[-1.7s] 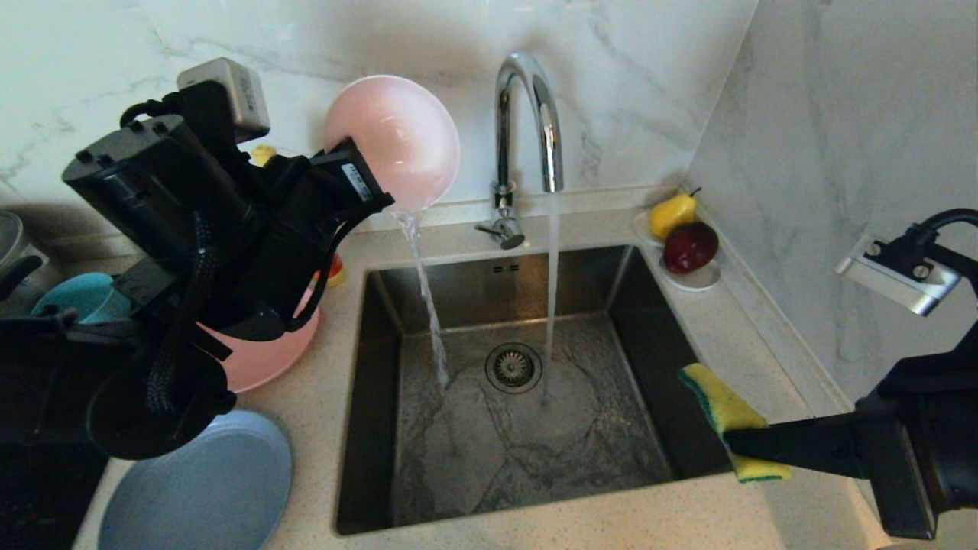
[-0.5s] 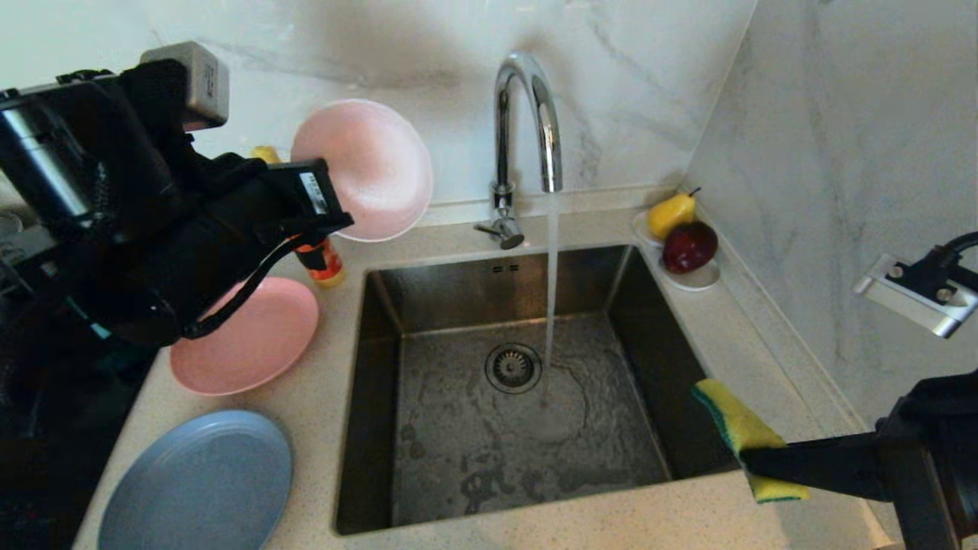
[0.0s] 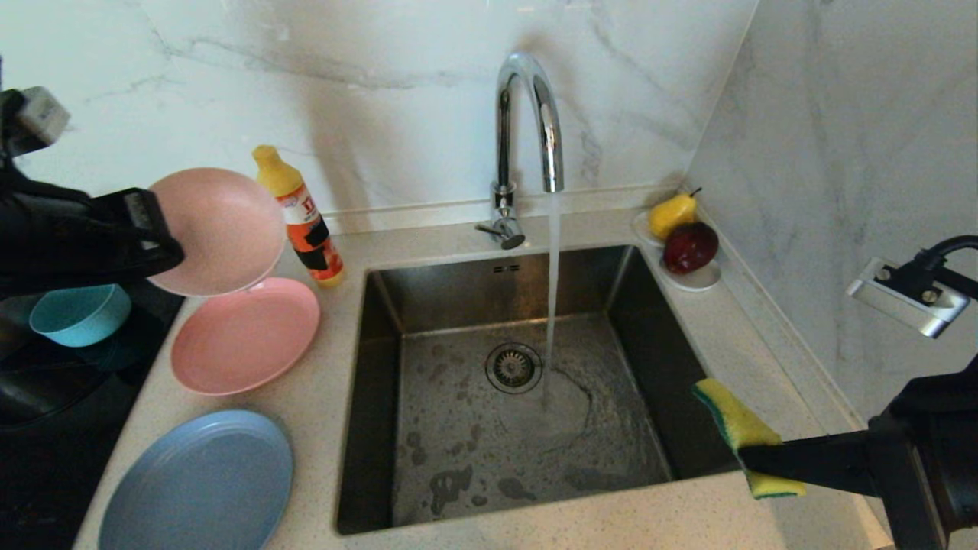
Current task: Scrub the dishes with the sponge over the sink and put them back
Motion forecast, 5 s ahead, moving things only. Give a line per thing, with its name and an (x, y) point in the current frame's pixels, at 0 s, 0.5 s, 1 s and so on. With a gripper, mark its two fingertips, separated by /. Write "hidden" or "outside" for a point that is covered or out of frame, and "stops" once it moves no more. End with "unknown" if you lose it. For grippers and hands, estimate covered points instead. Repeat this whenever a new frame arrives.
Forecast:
light pink bowl: (211, 232) (36, 295) (13, 377) (1, 460) (0, 483) (0, 470) stops
yellow-green sponge: (747, 438) (743, 437) (732, 432) (720, 427) (721, 428) (720, 434) (720, 434) stops
robot's left gripper: (159, 244)/(161, 244) outside outside outside outside outside outside outside outside outside (31, 312)/(32, 311)
robot's right gripper: (752, 452)/(753, 452) (748, 451)/(750, 450) (737, 444)/(739, 443) (723, 439)/(724, 438) (724, 441)/(726, 441) (722, 445)/(723, 444) stops

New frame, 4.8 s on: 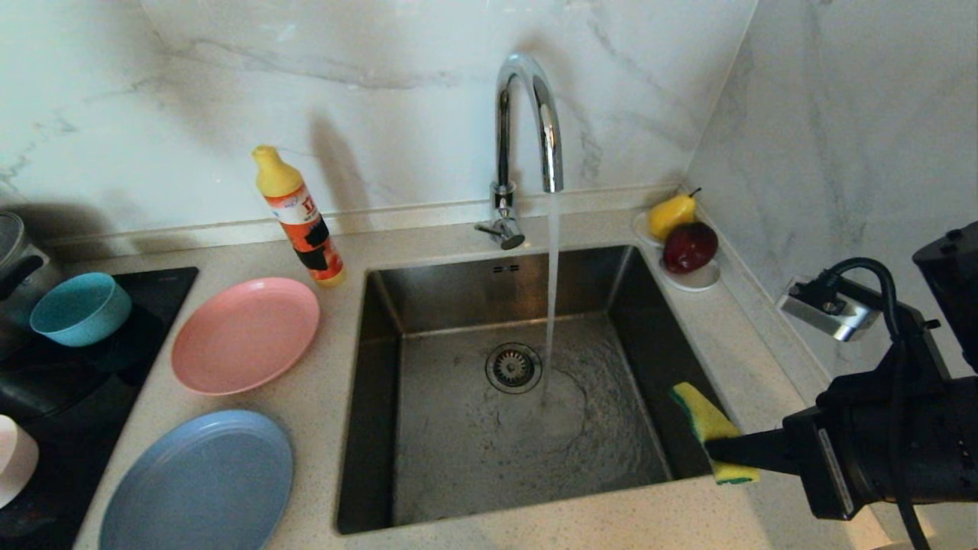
pink plate: (244, 336) (244, 336) (244, 336) (244, 336) (244, 336) (244, 336) (244, 336) (248, 335) (254, 325) (233, 310) (194, 289)
robot's left gripper: outside (122, 328)/(123, 327) (141, 356)/(181, 339) (138, 372)/(202, 339) (138, 378)/(209, 341) (151, 364)/(220, 324) (163, 370)/(230, 329) (175, 359)/(218, 333) (194, 344)/(195, 344) (161, 337)/(161, 336) (106, 313)/(107, 313)

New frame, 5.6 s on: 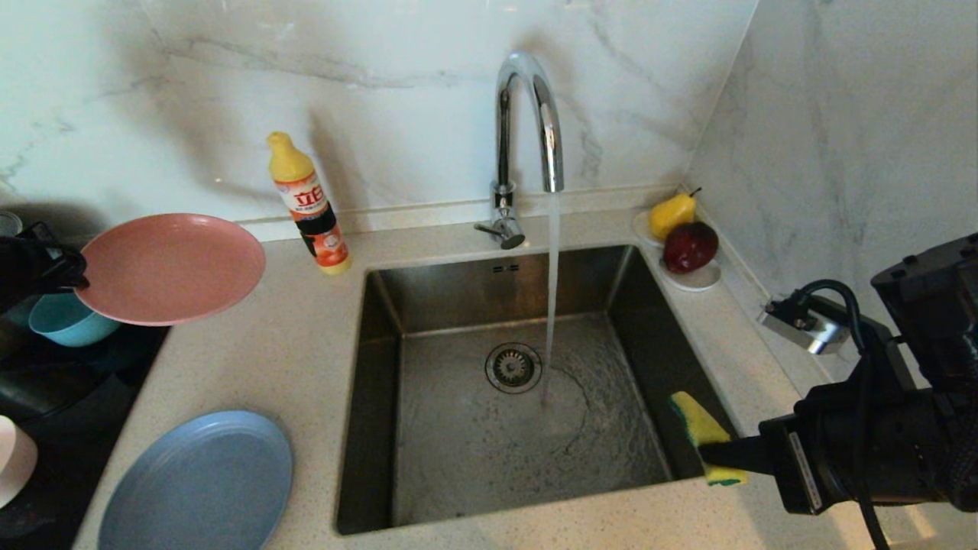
pink plate: (168, 269) (123, 246) (62, 156) (183, 171) (340, 244) (457, 277) (528, 301) (534, 309) (506, 303) (476, 294) (422, 242)
robot's left gripper: (68, 287)/(69, 286) (3, 269)/(4, 269) outside (45, 180)/(46, 179) (244, 239)/(246, 238) (386, 268)/(387, 268) (458, 286)/(458, 286) (490, 307)/(491, 307) (482, 326)/(482, 325) (406, 273)/(407, 273) (350, 212)/(351, 212)
robot's right gripper: (711, 450)/(712, 450) (715, 456)/(716, 456) (718, 465)/(719, 464) (720, 465)/(722, 465) (724, 466)/(725, 466) (718, 456)/(719, 456) (721, 451)/(723, 450) (725, 449)/(726, 449) (727, 452)/(728, 451) stops

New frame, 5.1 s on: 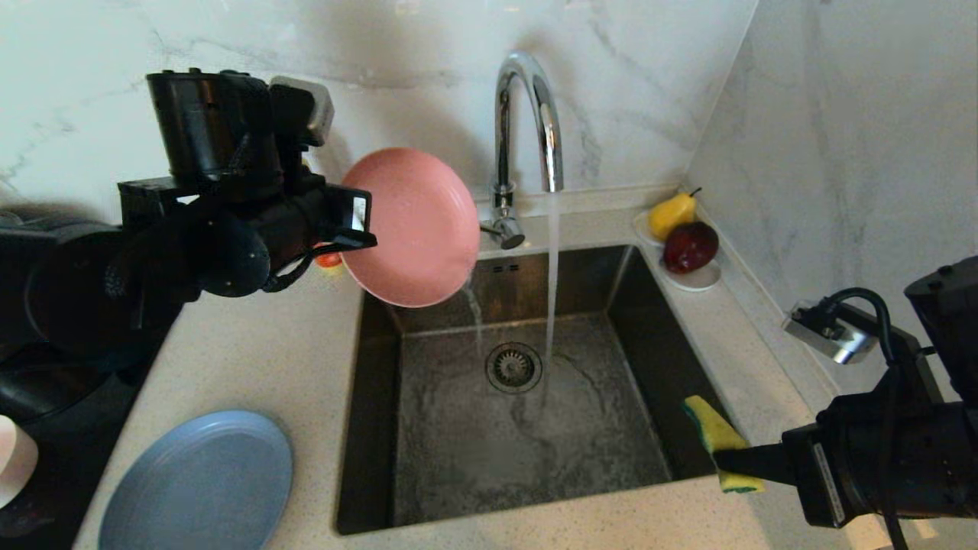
pink plate: (408, 228) (403, 219) (446, 281) (483, 350) (504, 397) (510, 394) (510, 393) (510, 386) stops
yellow-green sponge: (723, 445) (724, 444) (726, 432) (696, 420) (627, 445) (522, 480) (489, 486) (478, 486) (467, 487) (480, 453) (489, 433)
robot's left gripper: (337, 194)/(338, 194) (329, 179)/(330, 180) (361, 242)/(362, 242) (396, 303)/(396, 303) (420, 341)/(422, 341) (423, 339)/(424, 339) (427, 334)/(429, 334) (430, 324)/(431, 325) (424, 322)/(426, 323) (421, 325)/(422, 325) (418, 332)/(420, 332)
robot's right gripper: (726, 457)/(727, 457) (727, 457)/(728, 457) (729, 446)/(730, 446) (711, 418)/(712, 418) (629, 457)/(631, 456) (521, 491)/(523, 490) (490, 498)/(491, 497) (475, 515)/(476, 513) (461, 516)/(463, 515) (486, 450)/(488, 449) (493, 440)/(494, 440)

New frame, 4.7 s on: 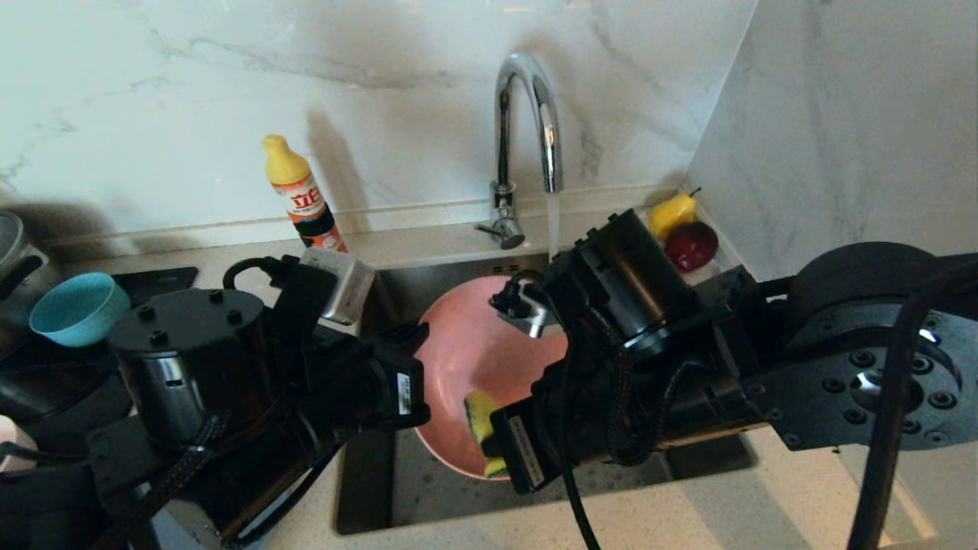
pink plate: (510, 379) (506, 384) (501, 387) (497, 391) stops
yellow-green sponge: (489, 434) (489, 431) (491, 416) (496, 401) (489, 397) (482, 393) (506, 394) (533, 396) (521, 359) (481, 393) (510, 384)
robot's right gripper: (491, 442)/(493, 441) (490, 441)/(491, 440) (492, 415)/(493, 415) (505, 398)/(507, 398) (503, 375)/(504, 374) (491, 384)/(492, 383) (503, 406)/(504, 406) (540, 393)/(542, 392) (530, 352)/(531, 352) (492, 386)/(493, 386) (513, 432)/(515, 432)

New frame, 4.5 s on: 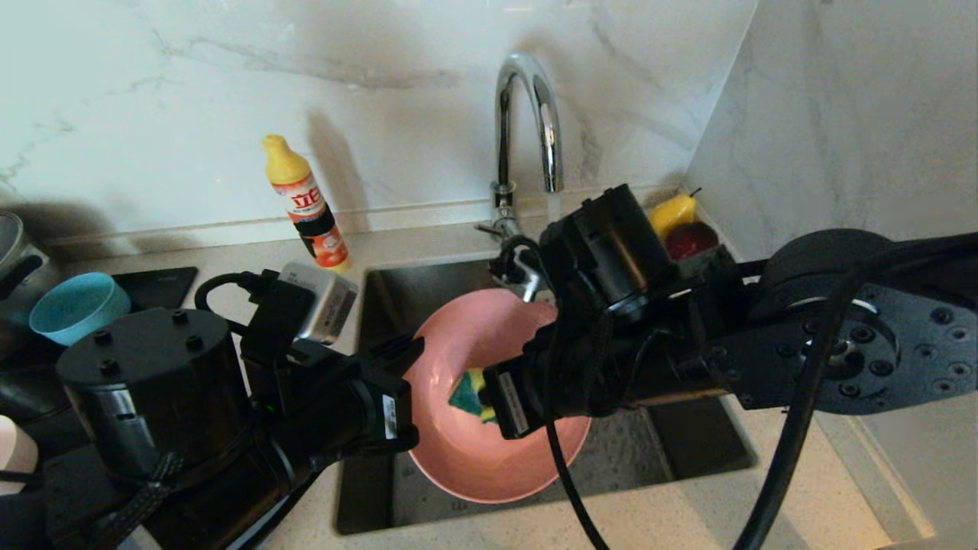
pink plate: (497, 396) (498, 395) (499, 394) (514, 354) (527, 343) (539, 348) (550, 353) (482, 331) (412, 296) (366, 284) (347, 288)
yellow-green sponge: (478, 396) (513, 383) (547, 370) (616, 308) (659, 300) (687, 323) (715, 347) (711, 366) (706, 395) (705, 406) (706, 414)
robot's left gripper: (415, 341)/(416, 341) (415, 341)/(416, 341) (416, 342)/(417, 342) (432, 318)/(433, 318) (455, 293)/(455, 293) (479, 297)/(480, 297) (485, 320)/(485, 320) (416, 297)/(417, 297) (330, 254)/(331, 254) (296, 240)/(297, 240) (292, 244)/(293, 245)
robot's right gripper: (490, 391)/(491, 391) (518, 433)/(519, 432) (553, 381)/(554, 381) (605, 302)/(607, 302) (700, 295)/(701, 295) (722, 327)/(723, 327) (721, 354)/(722, 354) (718, 374)/(719, 373) (712, 407)/(713, 407) (710, 413)/(712, 413) (712, 422)/(713, 422)

